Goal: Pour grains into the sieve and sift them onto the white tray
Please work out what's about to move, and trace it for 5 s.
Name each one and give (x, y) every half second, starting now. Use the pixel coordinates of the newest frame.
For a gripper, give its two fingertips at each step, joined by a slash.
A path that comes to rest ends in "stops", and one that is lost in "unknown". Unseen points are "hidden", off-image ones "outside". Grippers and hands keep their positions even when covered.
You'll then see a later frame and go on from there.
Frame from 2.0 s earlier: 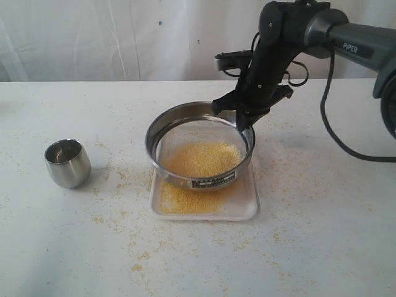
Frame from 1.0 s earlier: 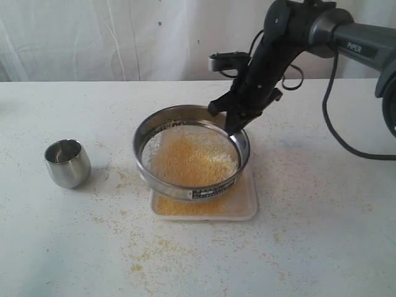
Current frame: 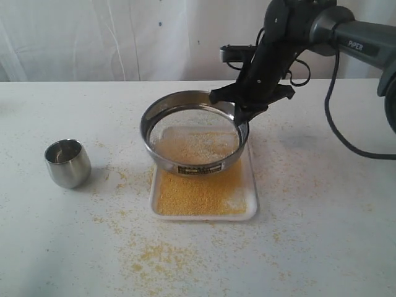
round metal sieve: (195, 133) (200, 131) (204, 129) (206, 129) (207, 130) (203, 127) (235, 134) (211, 136) (207, 134) (200, 143) (202, 156)
robot's right gripper: (238, 123)/(240, 123) (238, 123)/(240, 122) (243, 122)/(245, 122) (247, 112)/(249, 112) (249, 111)/(251, 110) (265, 111)/(267, 111) (258, 126)/(260, 126) (246, 120)/(248, 120) (261, 121)/(263, 120) (243, 133)/(244, 133) (251, 134)/(253, 133)

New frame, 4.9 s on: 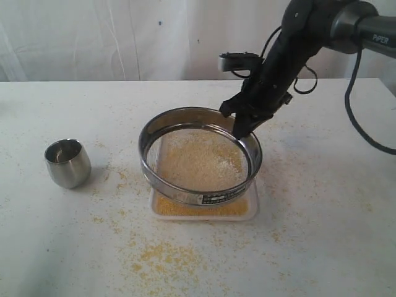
round metal sieve: (200, 157) (213, 152) (231, 141) (220, 150) (210, 158) (200, 159) (217, 155) (211, 155) (218, 143) (202, 153) (205, 146)
robot's right gripper: (239, 137)/(240, 136) (255, 134)/(257, 134) (269, 127)/(271, 127) (275, 127)/(277, 126) (257, 136)/(259, 135) (236, 138)/(238, 138) (239, 134)/(241, 133) (263, 131)/(265, 130) (243, 133)/(244, 132) (238, 131)/(240, 130) (244, 134)/(245, 134)

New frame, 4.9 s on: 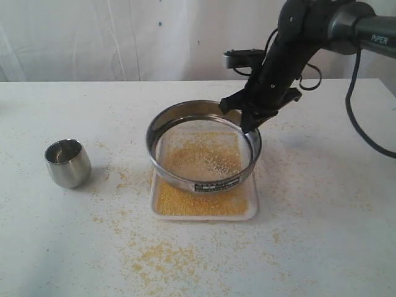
round metal sieve: (204, 147) (213, 143) (194, 150) (203, 161) (194, 162) (198, 160) (204, 166) (202, 161) (201, 171) stops
robot's right gripper: (245, 131)/(247, 131) (250, 128)/(252, 128) (234, 133)/(236, 132) (246, 132)/(248, 131) (240, 133)/(242, 133) (244, 134)/(246, 133) (240, 139)/(242, 139) (238, 138)/(240, 138) (233, 151)/(243, 148) (237, 116)/(253, 110) (296, 122)/(296, 122)

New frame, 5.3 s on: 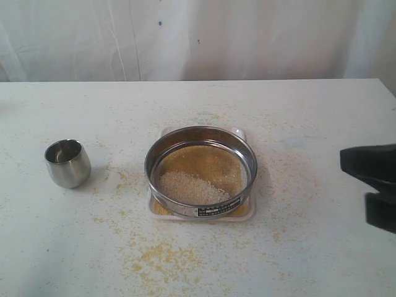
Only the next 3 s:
robot's right gripper: (342, 161)/(342, 161) (388, 182)/(388, 182) (390, 212)/(390, 212) (395, 230)/(395, 230) (393, 234)/(393, 234) stops

